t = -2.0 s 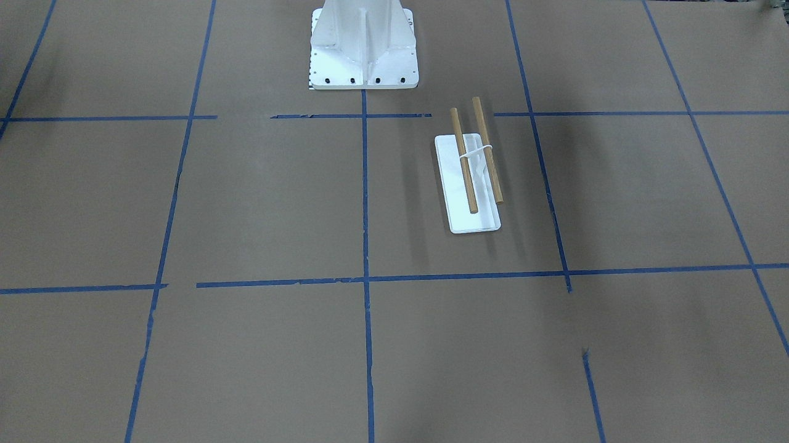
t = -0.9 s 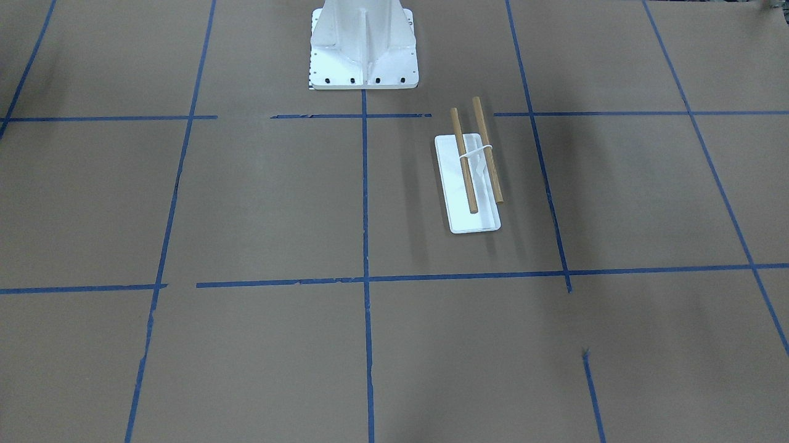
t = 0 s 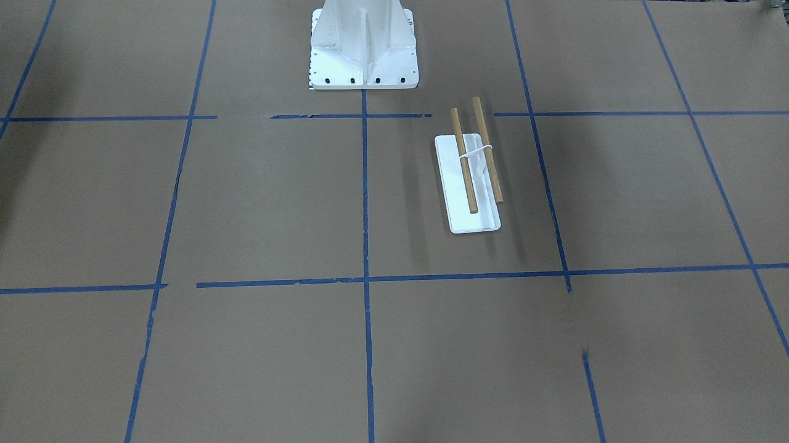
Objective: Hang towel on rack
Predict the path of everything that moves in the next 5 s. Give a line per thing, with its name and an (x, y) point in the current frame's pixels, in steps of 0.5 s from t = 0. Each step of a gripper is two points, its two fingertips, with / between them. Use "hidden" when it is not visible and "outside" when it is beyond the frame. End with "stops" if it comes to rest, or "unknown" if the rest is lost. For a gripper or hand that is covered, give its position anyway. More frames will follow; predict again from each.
purple towel: hidden hidden hidden (135, 186) (228, 170) (299, 162) (304, 157) (311, 152) (311, 148) stops
robot's left gripper: outside outside outside/(771, 174) (661, 171)/(626, 164) (532, 145)/(509, 139) (443, 122)/(423, 127) (380, 115)/(362, 131) (363, 119)/(344, 135) (341, 116)/(322, 129) (335, 120)/(321, 129) (326, 121)/(326, 121)
robot's right gripper: outside outside outside (95, 124)/(94, 124) (204, 103)/(204, 103) (275, 94)/(274, 94) (290, 91)/(289, 91) (295, 84)/(295, 84) stops

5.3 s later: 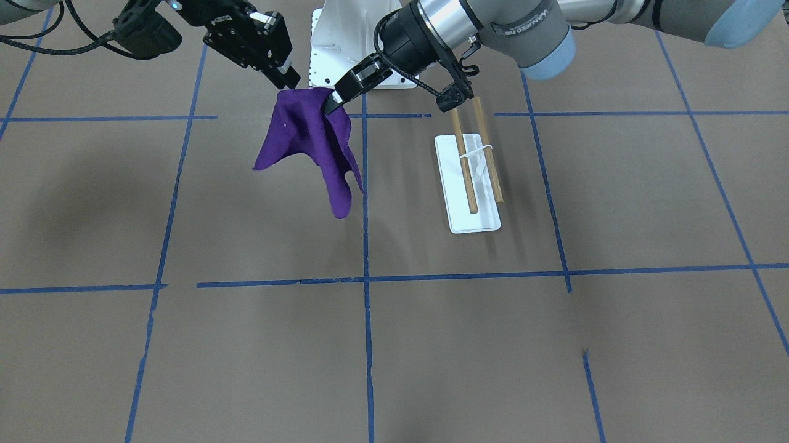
purple towel: (313, 140) (360, 147) (413, 150) (471, 138) (486, 143) (490, 150) (481, 153) (473, 155) (466, 156) stops
robot's left gripper: (325, 110)/(325, 110) (364, 99)/(363, 99) (429, 106)/(429, 105) (511, 94)/(511, 94) (553, 117)/(552, 116) (562, 146)/(561, 146) (581, 156)/(565, 155) (654, 176)/(625, 168) outside/(748, 180) outside outside
robot's right gripper: (293, 85)/(288, 85) (274, 102)/(236, 101) (246, 132)/(202, 130) (241, 144)/(198, 141) (238, 147)/(194, 144) (236, 148)/(192, 144) (219, 156)/(176, 151) (123, 189)/(72, 185) (2, 213)/outside outside outside

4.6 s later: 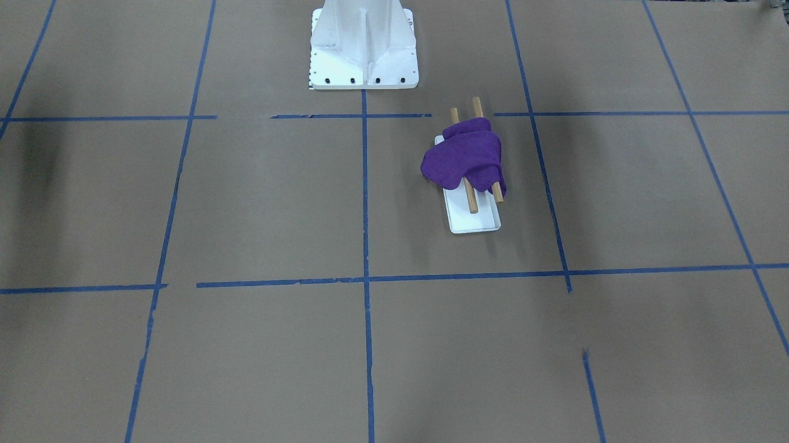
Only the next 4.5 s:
robot's left gripper: outside outside outside outside outside/(787, 131) outside outside stops

